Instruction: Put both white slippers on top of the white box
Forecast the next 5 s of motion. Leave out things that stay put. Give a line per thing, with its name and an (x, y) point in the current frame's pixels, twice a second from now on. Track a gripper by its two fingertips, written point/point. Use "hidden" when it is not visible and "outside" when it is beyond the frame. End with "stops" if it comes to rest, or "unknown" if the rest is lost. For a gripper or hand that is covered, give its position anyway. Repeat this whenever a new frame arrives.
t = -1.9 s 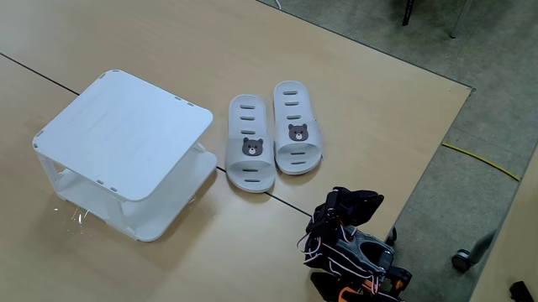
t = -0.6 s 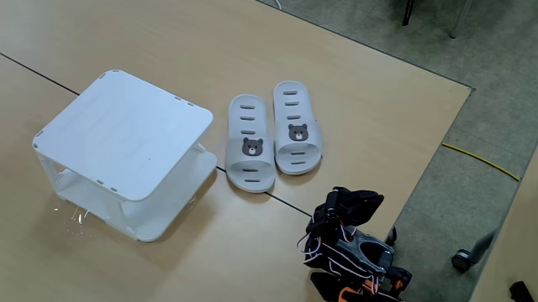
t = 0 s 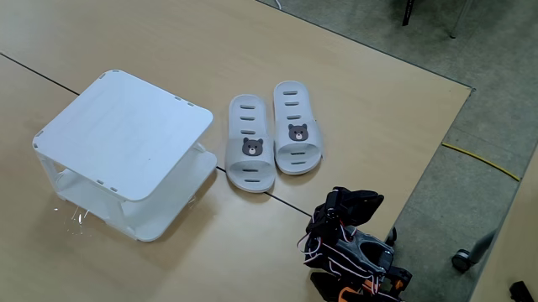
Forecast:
white slipper with bear face: (250, 144) (250, 144) (250, 144) (250, 144) (250, 144) (250, 144) (250, 143) (252, 141) (255, 122) (255, 74) (195, 71)
black robot gripper: (383, 196)/(377, 194) (351, 173)/(343, 170) (314, 168)/(310, 170) (277, 164)/(276, 170) (256, 166)/(256, 174) (255, 157)/(253, 171) (254, 140)/(250, 163) (256, 133)/(255, 153) (261, 112)/(261, 126) (264, 68)/(263, 79) (211, 69)/(213, 80)

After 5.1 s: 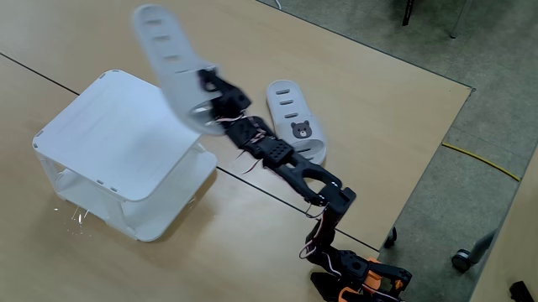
white slipper with bear face: (180, 72) (115, 140) (111, 147) (108, 153) stops
black robot gripper: (198, 71)/(200, 82) (137, 130)/(141, 142) (130, 129)/(137, 150) (123, 127)/(132, 158) (129, 129)/(136, 160) (139, 132)/(142, 161) (157, 136)/(157, 162) (207, 141)/(206, 161) (257, 146)/(256, 159) (298, 147)/(296, 158) (303, 133)/(297, 151)

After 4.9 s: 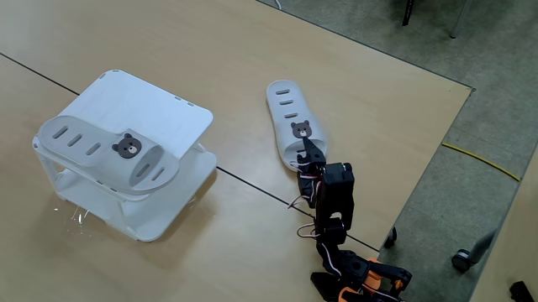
white slipper with bear face: (297, 127) (297, 127) (300, 125) (283, 101) (251, 62) (206, 67) (161, 83) (145, 100) (144, 110) stops
black robot gripper: (303, 137)/(298, 154) (300, 120)/(296, 139) (302, 115)/(300, 128) (284, 90)/(284, 103) (253, 54)/(257, 67) (211, 57)/(215, 70) (167, 70)/(171, 83) (150, 86)/(157, 100) (145, 95)/(152, 109) (144, 101)/(153, 116) (153, 99)/(158, 118)

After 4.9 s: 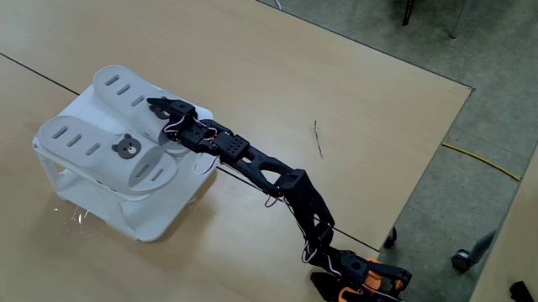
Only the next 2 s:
black robot gripper: (147, 99)/(154, 118) (175, 99)/(176, 116) (211, 107)/(207, 120) (281, 142)/(275, 147) (351, 177)/(343, 174)

